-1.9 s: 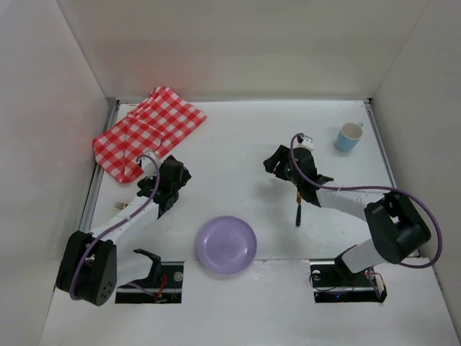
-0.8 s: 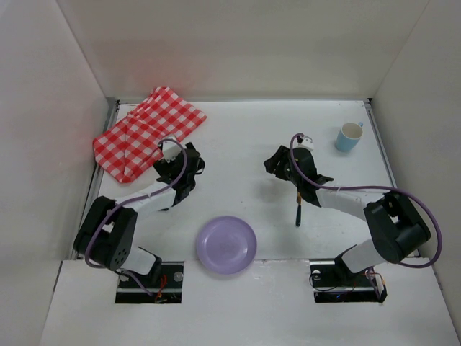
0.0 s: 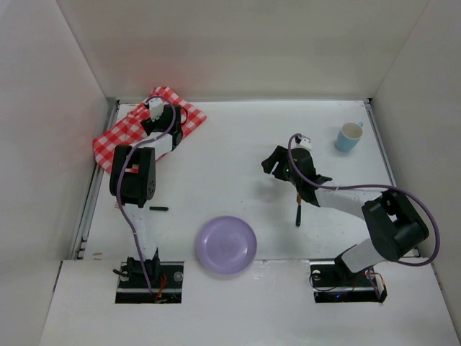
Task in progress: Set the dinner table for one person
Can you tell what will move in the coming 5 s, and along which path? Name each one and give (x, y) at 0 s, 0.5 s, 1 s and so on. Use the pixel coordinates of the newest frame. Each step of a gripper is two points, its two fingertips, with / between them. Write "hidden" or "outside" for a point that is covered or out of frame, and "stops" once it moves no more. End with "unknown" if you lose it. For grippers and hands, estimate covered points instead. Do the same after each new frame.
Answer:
red checkered cloth: (148, 134) (153, 133) (193, 143) (194, 143) (194, 143) (194, 143) (194, 143) (194, 142) (201, 139) (213, 136) (228, 137)
robot's left gripper: (152, 135)/(166, 127) (173, 138)/(176, 137) (227, 143)/(238, 140) (191, 148)/(204, 139) (160, 179)/(167, 168) (156, 184)/(162, 172) (154, 185)/(160, 172) (154, 184)/(160, 172) (152, 185)/(158, 171) (166, 177)/(167, 175) (168, 176)/(169, 175)
robot's right gripper: (263, 163)/(276, 167) (262, 163)/(275, 168) (266, 163)/(274, 165) (245, 155)/(256, 158) (225, 140)/(234, 143) (226, 136)/(232, 139) (228, 137)/(235, 141) (227, 140)/(229, 141) (241, 133)/(242, 133) (269, 128)/(269, 128) (299, 161)/(300, 161)

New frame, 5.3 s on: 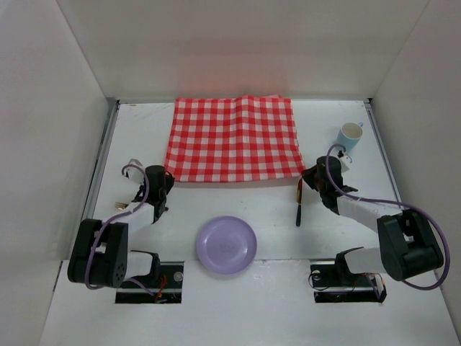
red checkered cloth: (234, 140) (234, 149) (233, 156) stops
purple plate: (226, 245) (226, 245) (226, 245) (226, 245) (226, 245) (224, 247) (222, 200) (225, 157) (229, 161) stops
robot's left gripper: (167, 178)/(168, 176) (166, 193)/(168, 192) (164, 201)/(166, 198) (165, 193)/(173, 185) (188, 177)/(192, 175) (186, 175)/(191, 172) (170, 169)/(175, 164) (178, 175)/(182, 171) (184, 178)/(189, 174) (248, 180)/(257, 180) (292, 202)/(303, 207)
robot's right gripper: (304, 172)/(305, 172) (307, 185)/(307, 185) (306, 192)/(307, 194) (299, 186)/(307, 190) (252, 227)/(263, 223) (247, 235)/(247, 235) (242, 182)/(242, 182) (252, 157)/(252, 157) (249, 162)/(257, 164) (292, 138)/(297, 140) (325, 120)/(331, 123)

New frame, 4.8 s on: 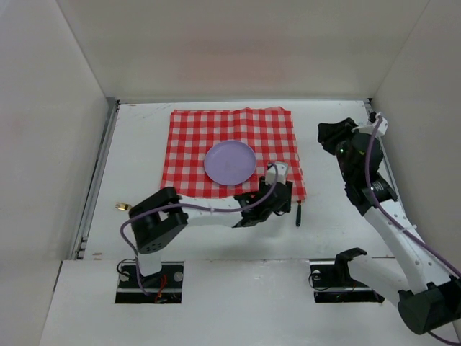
gold knife with dark handle: (299, 202) hidden hidden (308, 216) (288, 173) hidden hidden hidden (267, 163) stops
robot's left gripper: (276, 195)/(290, 199) (294, 206)/(304, 211) (301, 211)/(304, 213) (298, 228)/(302, 229) (290, 180)/(293, 181) (270, 171)/(273, 172) (267, 170)/(271, 170) (262, 172)/(274, 172) (204, 165)/(213, 161) (151, 207)/(156, 199) (156, 210)/(160, 203)
robot's right gripper: (321, 123)/(326, 127) (321, 121)/(327, 125) (322, 121)/(328, 124) (325, 121)/(331, 124) (325, 118)/(331, 121) (304, 136)/(311, 139) (297, 142)/(304, 145) (296, 142)/(306, 147) (280, 166)/(282, 166) (269, 171)/(274, 172) (268, 173)/(273, 174)

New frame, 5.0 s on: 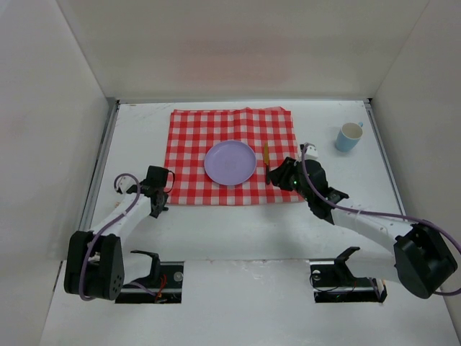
gold fork with dark handle: (142, 208) (144, 200) (137, 207) (169, 172) (193, 163) (195, 162) (194, 163) (194, 164) (193, 166) hidden (193, 166)
robot's left gripper: (155, 210)/(160, 203) (155, 208)/(157, 204) (147, 216)/(149, 213) (168, 185)/(172, 184) (195, 173)/(199, 173) (194, 173)/(197, 173) (193, 173)/(196, 173) (193, 174)/(196, 174) (188, 176)/(198, 177) (184, 159)/(195, 157) (171, 180)/(173, 178)
robot's right gripper: (268, 173)/(273, 174) (268, 173)/(274, 174) (269, 172)/(276, 174) (269, 172)/(276, 174) (269, 171)/(276, 173) (269, 172)/(276, 174) (269, 173)/(276, 174) (269, 173)/(276, 174) (269, 172)/(277, 174) (273, 170)/(278, 171) (315, 138)/(325, 145)

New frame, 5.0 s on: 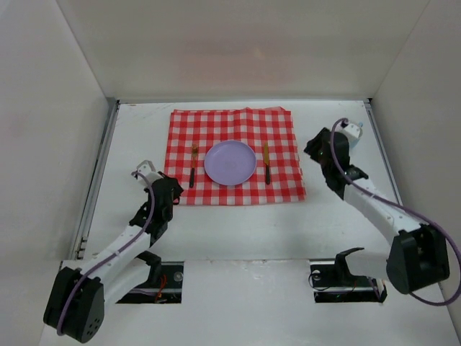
light blue mug: (349, 137) (349, 137) (347, 137) (342, 130) (294, 103) (282, 116) stops
robot's left gripper: (173, 180)/(175, 178) (167, 180)/(174, 174) (168, 182)/(175, 175) (168, 181)/(176, 174) (168, 181)/(176, 174) (168, 182)/(176, 174) (167, 183)/(176, 174) (166, 184)/(179, 173) (164, 184)/(184, 170) (137, 199)/(152, 177) (132, 204)/(147, 181)
robot's right gripper: (310, 142)/(319, 148) (355, 125)/(366, 134) (356, 137)/(360, 141) (355, 135)/(356, 136) (304, 96)/(304, 96) (292, 117)/(293, 117) (284, 111)/(296, 114) (299, 85)/(320, 95) (309, 167)/(310, 167) (300, 165)/(310, 173) (298, 161)/(309, 170)

